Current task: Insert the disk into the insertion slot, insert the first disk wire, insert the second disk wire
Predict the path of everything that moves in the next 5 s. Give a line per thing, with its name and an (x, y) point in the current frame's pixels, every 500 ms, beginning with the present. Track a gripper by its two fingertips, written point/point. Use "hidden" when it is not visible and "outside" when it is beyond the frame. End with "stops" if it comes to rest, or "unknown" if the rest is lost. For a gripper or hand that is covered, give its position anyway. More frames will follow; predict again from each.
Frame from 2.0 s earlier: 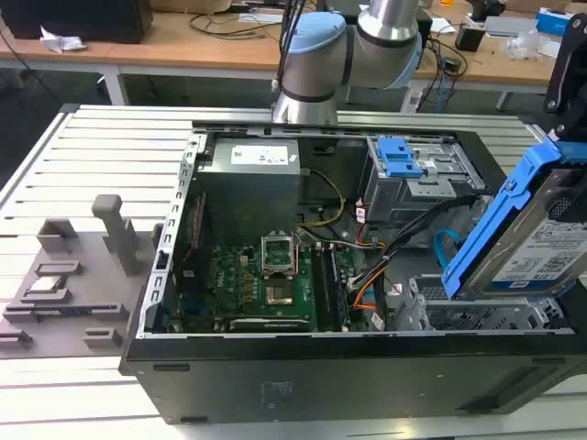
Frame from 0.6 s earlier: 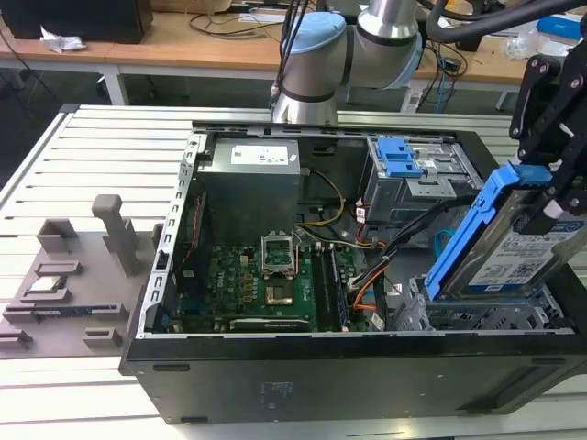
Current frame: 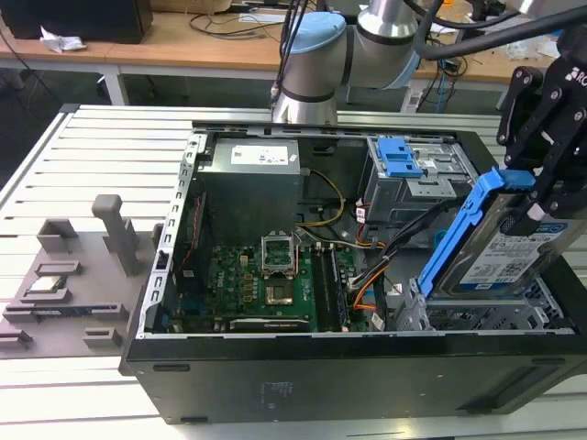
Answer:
hard disk in blue caddy: (506, 236) (502, 241) (499, 247) (495, 251) (490, 261) (480, 276) (464, 298) (460, 302) stops
black two-finger gripper: (501, 214)/(509, 233) (496, 222)/(504, 239) (492, 227)/(501, 245) (489, 232)/(497, 249) (485, 226)/(497, 253) (484, 218)/(494, 253) (487, 207)/(487, 245) (488, 205)/(486, 244) (496, 207)/(495, 245) (499, 201)/(499, 237) (500, 190)/(499, 224)

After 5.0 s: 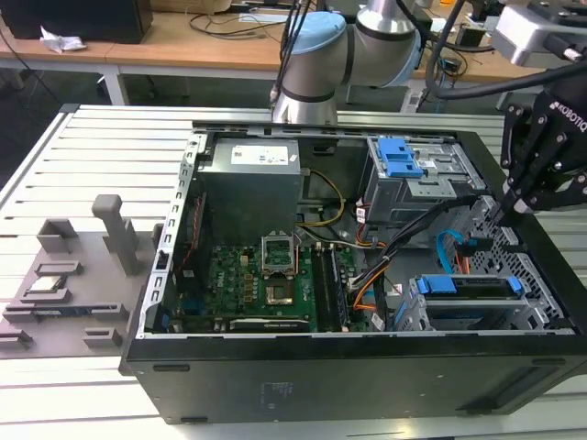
black two-finger gripper: (500, 190)/(499, 224) (492, 197)/(491, 230) (487, 207)/(485, 239) (483, 217)/(481, 247) (481, 224)/(483, 247) (480, 231)/(483, 248) (478, 236)/(480, 250) (475, 242)/(478, 253) stops

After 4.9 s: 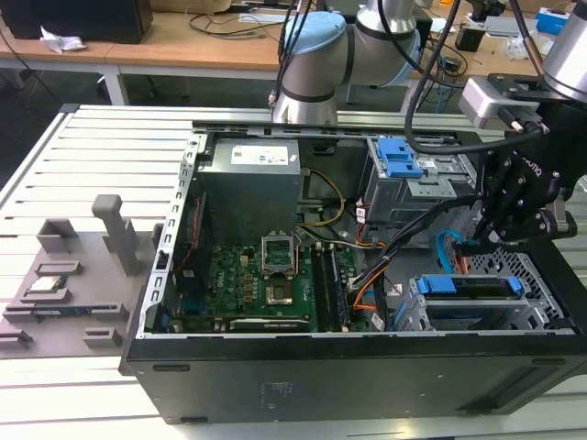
black power plug with red and orange wires: (473, 250) (481, 261) (486, 269) (487, 271) (488, 273) stops
black two-finger gripper: (474, 243)/(476, 250) (479, 258)/(482, 265) (483, 268)/(486, 275) (484, 270)/(487, 278) (485, 273)/(488, 280) (484, 275)/(487, 282) (484, 275)/(487, 283) (485, 270)/(490, 283) (495, 248)/(499, 270) (509, 220)/(509, 249) (506, 229)/(514, 252)

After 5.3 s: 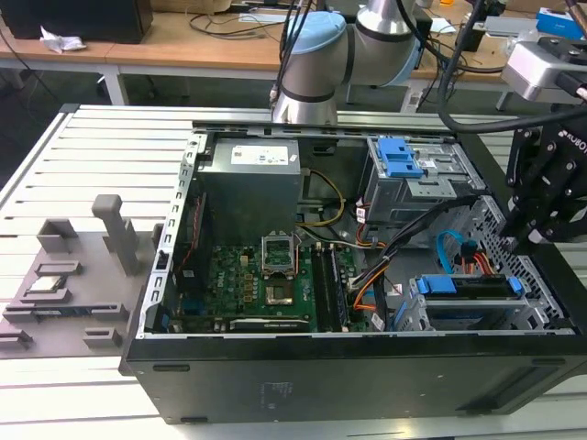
blue SATA cable with black plug: (457, 247) (457, 247) (457, 247) (457, 247) (457, 249) (459, 252) (460, 256) (462, 260) stops
black two-finger gripper: (504, 234)/(516, 253) (490, 237)/(501, 256) (477, 240)/(486, 258) (464, 244)/(471, 261) (457, 248)/(463, 264) (459, 254)/(465, 268) (462, 260)/(467, 271) (465, 266)/(468, 275) (466, 269)/(470, 278) (466, 272)/(469, 281) (464, 274)/(468, 283)

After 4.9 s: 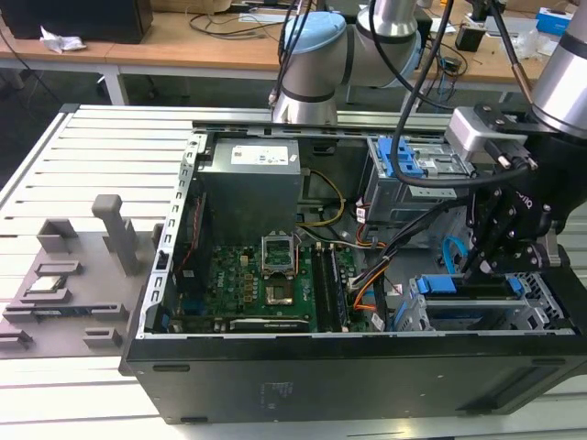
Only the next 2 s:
black two-finger gripper: (464, 275)/(468, 283) (464, 272)/(469, 284) (467, 262)/(473, 280) (475, 245)/(480, 268) (484, 227)/(488, 256)

